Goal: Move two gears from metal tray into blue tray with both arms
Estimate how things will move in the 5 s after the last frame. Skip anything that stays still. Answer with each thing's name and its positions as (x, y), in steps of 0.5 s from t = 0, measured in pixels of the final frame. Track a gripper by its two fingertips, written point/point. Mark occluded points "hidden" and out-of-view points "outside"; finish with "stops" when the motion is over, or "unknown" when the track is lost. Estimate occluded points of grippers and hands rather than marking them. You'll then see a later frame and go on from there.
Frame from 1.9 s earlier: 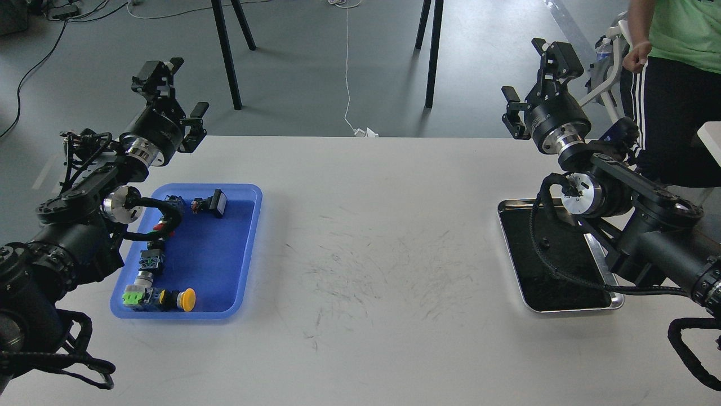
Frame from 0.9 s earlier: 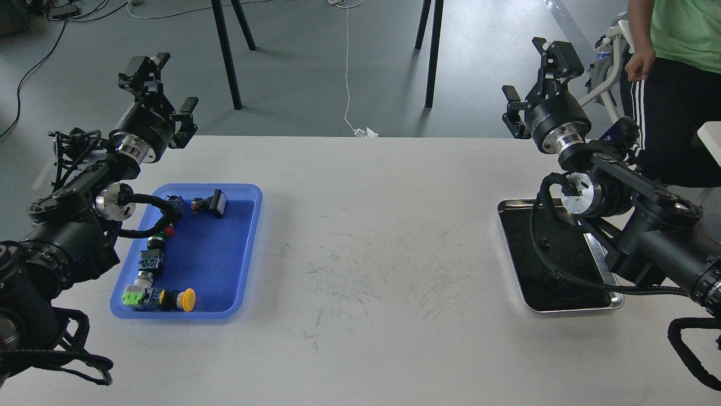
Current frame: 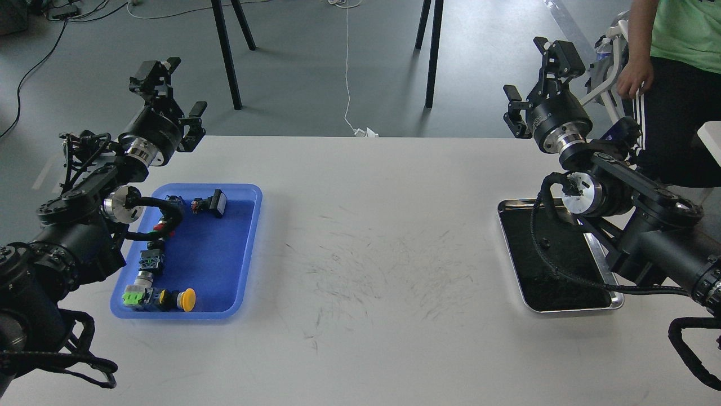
robot's left gripper: (175, 62)/(202, 102) (173, 62)/(200, 102) (164, 59)/(192, 99) (163, 58)/(192, 98) (163, 57)/(191, 97) (164, 58)/(192, 98) (165, 58)/(194, 98) (163, 60)/(192, 99) (164, 61)/(193, 100) (162, 62)/(191, 101) (163, 73)/(192, 111)
robot's right gripper: (539, 40)/(510, 84) (539, 41)/(510, 84) (559, 46)/(525, 87) (557, 46)/(523, 88) (552, 49)/(526, 93) (530, 88)/(537, 131) (527, 103)/(551, 134) (513, 130)/(544, 145) (534, 201)/(567, 193) (553, 243)/(586, 235) (540, 242)/(574, 232)

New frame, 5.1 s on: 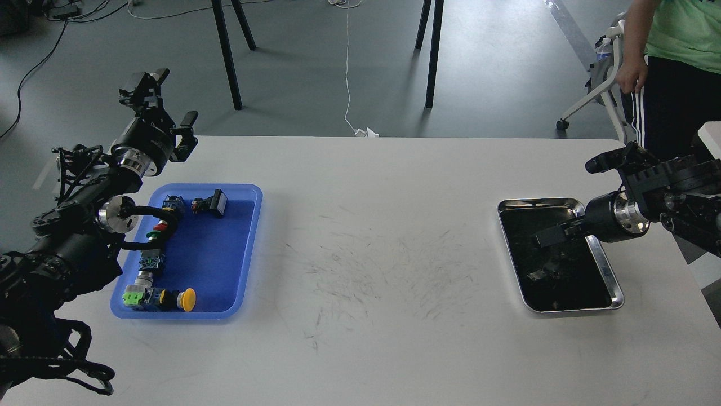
small black gear: hidden hidden hidden hidden hidden (544, 244) (544, 244) (544, 243) (541, 240) (504, 203) (410, 149)
robot's left gripper: (164, 74)/(193, 112) (162, 75)/(191, 113) (161, 76)/(190, 114) (160, 76)/(190, 114) (160, 78)/(189, 116) (159, 78)/(188, 116) (159, 79)/(188, 117) (158, 85)/(187, 123) (158, 87)/(187, 124) (148, 86)/(177, 123) (125, 81)/(156, 119)
robot's right gripper: (536, 242)/(570, 232) (535, 246)/(565, 235) (537, 247)/(568, 234) (538, 248)/(567, 233) (539, 249)/(561, 236) (536, 251)/(555, 239) (539, 248)/(558, 235) (546, 249)/(557, 241) (549, 247)/(551, 245) (522, 213)/(522, 213) (414, 151)/(414, 150)

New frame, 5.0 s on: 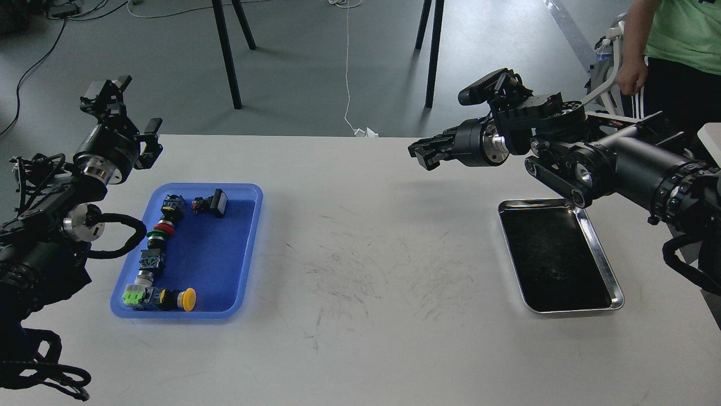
small black gear: (413, 150) (371, 177) (343, 217) (325, 257) (332, 262) stops
robot's left gripper: (126, 81)/(156, 119) (124, 79)/(155, 117) (119, 77)/(150, 116) (106, 77)/(139, 116) (100, 78)/(132, 117) (99, 78)/(131, 117) (93, 76)/(126, 115) (95, 77)/(127, 116) (88, 77)/(116, 118) (103, 47)/(122, 91) (213, 37)/(218, 80)
robot's right gripper: (418, 152)/(418, 152) (331, 175)/(332, 175) (308, 227)/(309, 227) (326, 258)/(327, 258) (336, 266)/(336, 265) (328, 270)/(338, 250) (323, 264)/(341, 235) (305, 180)/(335, 166) (296, 142)/(327, 140) (321, 121)/(351, 124) (405, 60)/(425, 83)

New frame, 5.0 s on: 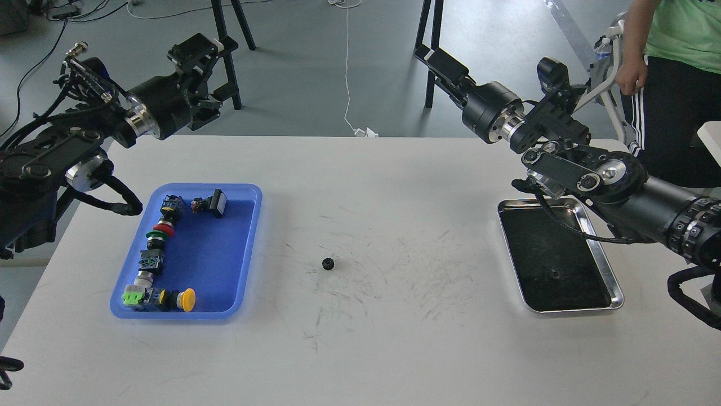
robot's left gripper: (224, 40)/(227, 83) (294, 84)/(277, 109) (277, 52)/(262, 80) (300, 90)/(280, 111) (372, 167)/(346, 164) (382, 211)/(356, 203) (381, 253)/(355, 235) (378, 274)/(354, 249) (362, 259)/(341, 238) (355, 271)/(336, 249) (343, 275)/(329, 251)
robot's right gripper: (414, 55)/(433, 80) (488, 42)/(496, 75) (509, 37)/(516, 71) (509, 33)/(515, 68) (516, 29)/(520, 65) (571, 15)/(562, 58) (596, 29)/(578, 73) (596, 44)/(577, 86) (593, 60)/(574, 101) (588, 63)/(570, 104) (587, 66)/(570, 106)

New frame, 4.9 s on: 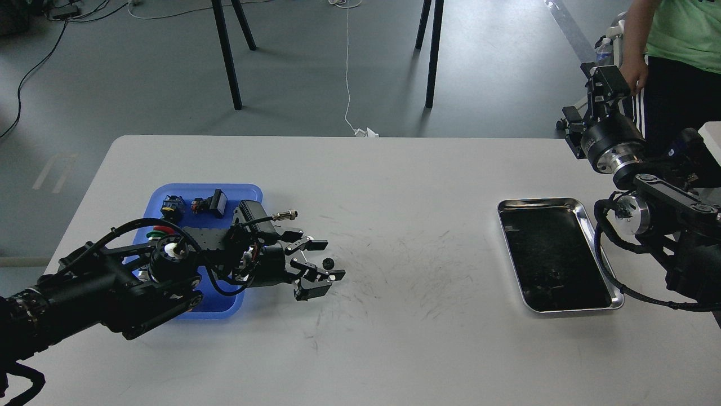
small black gear: (328, 264) (328, 264) (330, 264) (330, 263) (325, 262) (283, 246) (242, 230) (218, 223) (212, 231) (208, 237) (208, 237)
robot's left gripper: (344, 275)/(327, 249) (338, 284)/(326, 264) (339, 283)/(329, 266) (336, 277)/(331, 268) (328, 269)/(325, 264) (293, 215)/(289, 210) (234, 216)/(230, 211) (225, 229)/(220, 222) (221, 237)/(211, 226) (208, 211)/(188, 196) (204, 113)/(184, 122)
robot's right gripper: (587, 66)/(569, 106) (587, 66)/(569, 106) (586, 67)/(569, 107) (585, 68)/(568, 108) (585, 69)/(568, 109) (584, 69)/(566, 109) (582, 69)/(565, 108) (581, 69)/(564, 109) (580, 68)/(563, 108) (579, 66)/(562, 106) (566, 65)/(551, 106)

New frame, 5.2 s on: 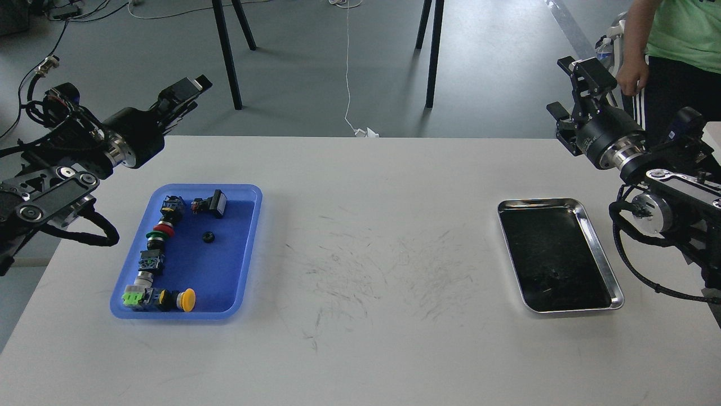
robot's left gripper: (206, 86)/(191, 104) (216, 65)/(214, 98) (263, 72)/(260, 104) (272, 78)/(270, 111) (269, 78)/(267, 111) (261, 81)/(260, 115) (254, 83)/(254, 116) (246, 84)/(247, 119) (242, 84)/(244, 120) (238, 89)/(239, 124) (235, 90)/(237, 125)
robot's right gripper: (565, 61)/(553, 102) (533, 116)/(548, 144) (563, 157)/(592, 171) (579, 222)/(615, 204) (570, 270)/(598, 242) (553, 291)/(576, 263) (549, 288)/(568, 263) (549, 289)/(565, 267) (549, 287)/(561, 269) (555, 286)/(567, 267) (556, 283)/(565, 268)

